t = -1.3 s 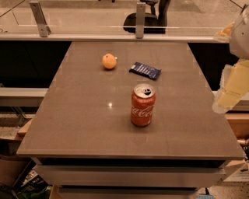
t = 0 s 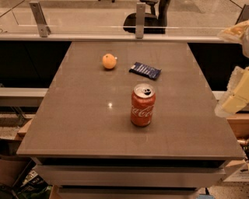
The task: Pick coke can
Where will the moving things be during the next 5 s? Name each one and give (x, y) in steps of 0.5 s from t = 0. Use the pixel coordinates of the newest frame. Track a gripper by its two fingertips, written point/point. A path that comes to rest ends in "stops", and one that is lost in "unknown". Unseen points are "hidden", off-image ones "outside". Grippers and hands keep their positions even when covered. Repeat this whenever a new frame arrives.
robot gripper: (219, 113)/(219, 35) (218, 119)/(219, 40) (211, 124)/(215, 48) (201, 128)/(210, 56) (189, 128)/(204, 61) (182, 128)/(199, 64) (173, 135)/(194, 71) (159, 139)/(182, 76) (149, 138)/(173, 79) (141, 137)/(165, 80) (134, 136)/(157, 82)

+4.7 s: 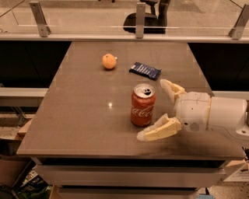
red coke can: (143, 105) (143, 105) (143, 105) (143, 105) (140, 107) (139, 106) (138, 106) (137, 103) (136, 97) (133, 89) (129, 79)
robot gripper: (139, 136)/(162, 81) (133, 136)/(155, 82) (128, 136)/(149, 84) (125, 130)/(143, 87) (123, 118)/(135, 94) (123, 115)/(134, 94) (122, 113)/(133, 94) (122, 111)/(133, 91) (120, 105)/(131, 85) (117, 98)/(128, 77) (112, 89)/(124, 66)

